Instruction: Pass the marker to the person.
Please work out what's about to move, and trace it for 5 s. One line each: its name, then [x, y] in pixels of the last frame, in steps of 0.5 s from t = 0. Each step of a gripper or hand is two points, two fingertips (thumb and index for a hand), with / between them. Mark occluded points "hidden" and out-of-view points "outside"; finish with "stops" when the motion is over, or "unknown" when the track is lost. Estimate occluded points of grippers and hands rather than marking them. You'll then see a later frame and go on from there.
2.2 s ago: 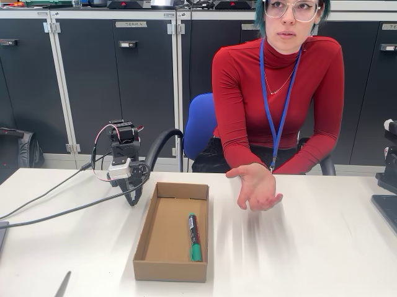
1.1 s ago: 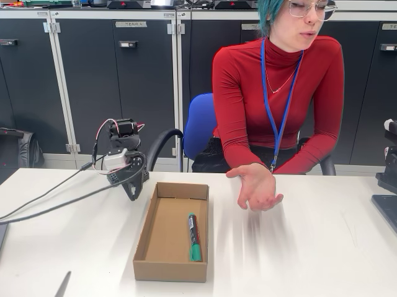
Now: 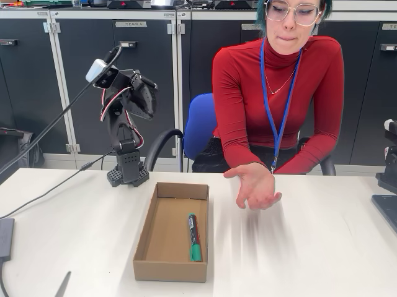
grey USB hub: [4, 239] [21, 235] [18, 236] [14, 237] [8, 239] [4, 240] stops
gripper: [163, 116]/[163, 116] [212, 116]/[212, 115] [228, 147]/[228, 147] [215, 169]/[215, 169] [199, 187]/[206, 186] [191, 198]/[202, 197] [192, 210]/[202, 209] [195, 222]/[206, 222] [195, 235]/[206, 236] [193, 240]/[201, 241] [192, 239]/[197, 239]

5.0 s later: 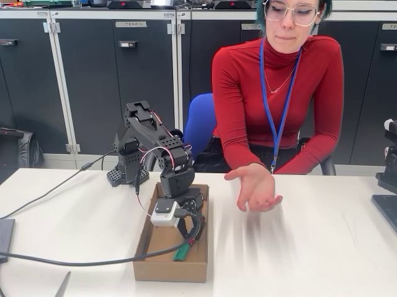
green-capped marker: [190, 239] [185, 197] [204, 163] [226, 132] [253, 119] [259, 114] [269, 144] [278, 155] [241, 185] [192, 222] [175, 235]
grey USB hub: [3, 241] [3, 241] [15, 237] [29, 233] [56, 228] [62, 227] stops
person's hand: [225, 178]/[243, 211] [224, 178]/[243, 211] [224, 179]/[243, 211] [222, 179]/[241, 211] [216, 156]/[235, 180] [220, 145]/[240, 164] [230, 140]/[245, 162] [261, 138]/[272, 144] [234, 175]/[243, 177] [190, 220]/[199, 224] [176, 216]/[192, 222]
gripper: [192, 239]/[197, 239] [191, 197]/[196, 196] [195, 163]/[200, 160] [229, 136]/[233, 132] [256, 120]/[257, 116] [259, 116]/[260, 112] [259, 115]/[263, 103] [259, 115]/[263, 102] [259, 114]/[263, 101] [258, 115]/[263, 102] [254, 110]/[258, 96]

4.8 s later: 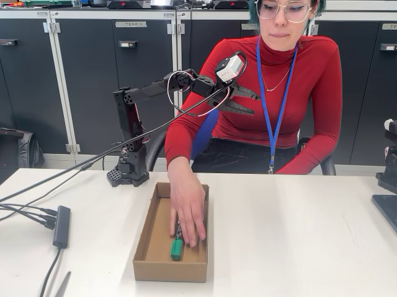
person's hand: [172, 235]/[187, 243] [192, 186]/[207, 193] [236, 142]/[248, 165] [239, 144]/[256, 168] [238, 146]/[255, 169] [236, 145]/[253, 167] [236, 143]/[252, 166] [237, 143]/[253, 164] [257, 153]/[271, 166] [266, 157]/[278, 162] [268, 156]/[279, 158]

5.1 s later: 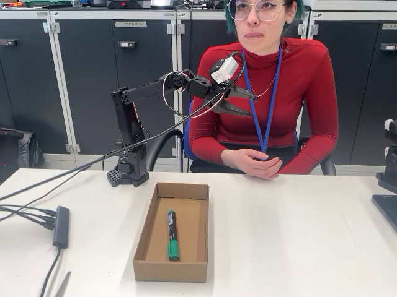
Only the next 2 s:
person's hand: [268, 156]/[279, 158] [268, 156]/[279, 159] [261, 159]/[274, 164] [251, 176]/[265, 185] [252, 206]/[261, 215]

